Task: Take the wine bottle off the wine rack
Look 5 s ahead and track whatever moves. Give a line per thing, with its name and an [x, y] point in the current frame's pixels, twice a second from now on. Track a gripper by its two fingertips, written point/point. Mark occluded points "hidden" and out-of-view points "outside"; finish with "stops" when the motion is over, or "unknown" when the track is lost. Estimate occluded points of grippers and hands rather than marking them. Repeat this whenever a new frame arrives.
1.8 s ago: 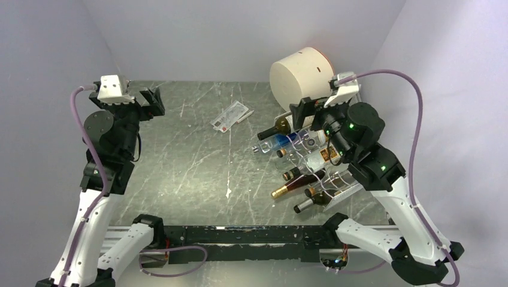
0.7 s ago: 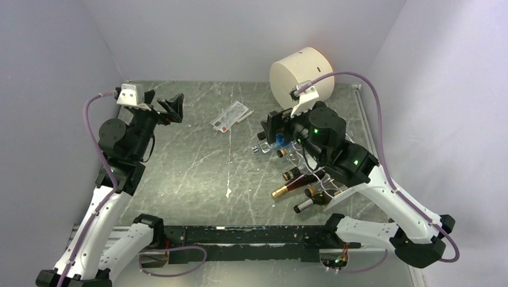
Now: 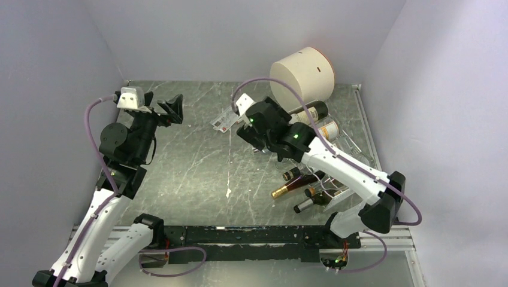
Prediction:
dark green wine bottle: [298, 120] [298, 120] [298, 120] [298, 120] [298, 120] [296, 118] [295, 115] [290, 110] [267, 102] [242, 118] [232, 120]
robot's right gripper: [259, 134]/[276, 114] [268, 139]/[278, 118] [270, 141]/[275, 120] [268, 139]/[270, 120] [270, 131]/[271, 121] [270, 122]/[271, 116] [278, 115]/[281, 109] [283, 94]/[290, 90] [267, 75]/[276, 73] [234, 94]/[241, 92] [227, 97]/[234, 95]

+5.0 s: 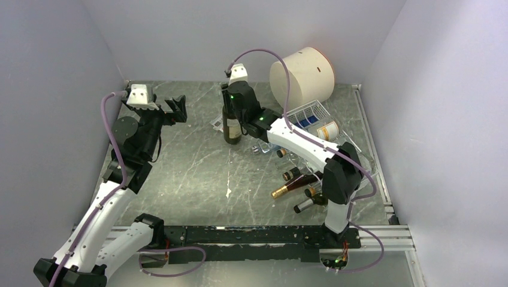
dark green wine bottle: [231, 120] [215, 119] [198, 115] stops
robot's left gripper: [157, 94]/[184, 95] [154, 95]/[181, 94] [110, 105]/[138, 94] [112, 105]/[140, 94] [117, 104]/[145, 94] [131, 100]/[159, 94] [146, 98]/[173, 96] [149, 97]/[176, 97] [152, 97]/[180, 98] stops
robot's right gripper: [227, 97]/[233, 95] [216, 98]/[223, 96] [188, 95]/[195, 92] [186, 96]/[193, 94] [178, 95]/[199, 84] [256, 123]/[282, 109] [282, 157]/[295, 134] [287, 157]/[292, 134] [290, 152]/[291, 131] [289, 148]/[288, 132] [290, 138]/[291, 130]

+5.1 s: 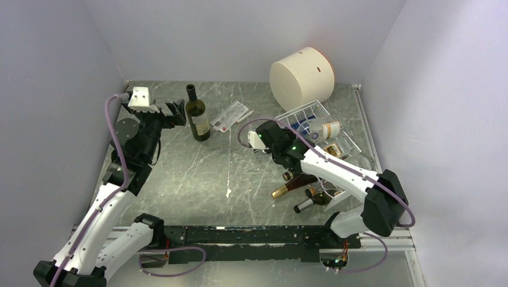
round clear bottle with white and orange label: [317, 132] [310, 130] [302, 125] [287, 119] [246, 126] [230, 130] [226, 124] [223, 119] stops
robot's left gripper: [156, 98]/[183, 99] [155, 98]/[182, 98] [157, 99]/[184, 99] [156, 99]/[183, 99] [150, 98]/[178, 98] [146, 98]/[174, 97] stops
robot's right gripper: [290, 136]/[291, 129] [294, 124]/[299, 118] [291, 113]/[298, 109] [280, 94]/[289, 91] [238, 101]/[246, 98] [222, 107]/[228, 105] [217, 97]/[223, 95] [214, 88]/[220, 86] [215, 93]/[221, 90] [210, 95]/[216, 93] [203, 97]/[220, 91]

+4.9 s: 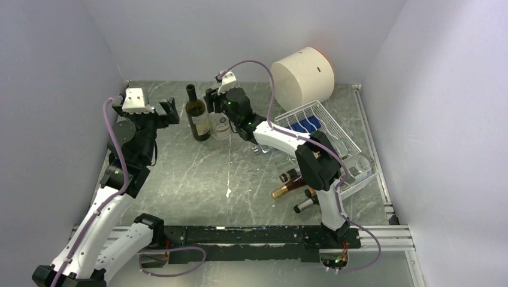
robot's right gripper: [205, 97]/[218, 92] [217, 99]/[238, 87] [269, 149]/[284, 125] [287, 175]/[292, 148] [288, 182]/[285, 158] [294, 182]/[287, 162] [293, 176]/[287, 160] [292, 172]/[289, 166] [292, 164]/[291, 157] [287, 144]/[291, 136] [269, 111]/[275, 105]

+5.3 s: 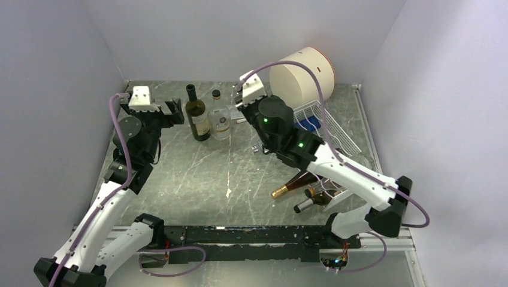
robot's right gripper: [245, 96]/[253, 92] [247, 95]/[254, 94] [243, 97]/[249, 97] [237, 95]/[244, 96] [231, 87]/[245, 88] [235, 85]/[262, 80] [275, 152]/[287, 125] [308, 197]/[304, 170] [318, 202]/[311, 180] [315, 192]/[309, 178] [315, 189]/[312, 182]

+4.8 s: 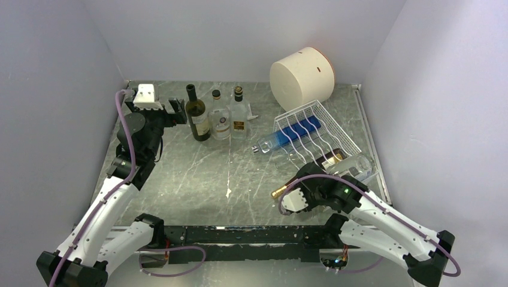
clear bottle with pale label: [347, 172] [345, 171] hidden hidden [269, 114] [267, 98] [260, 98] [258, 106] [256, 114] stops
robot's right gripper: [315, 189]/[311, 181] [315, 184]/[312, 176] [311, 165]/[311, 156] [286, 119]/[293, 112] [267, 83]/[276, 82] [269, 63]/[277, 62] [260, 66]/[268, 66] [257, 80]/[264, 79] [253, 92]/[259, 91] [248, 90]/[263, 86] [257, 91]/[278, 83]

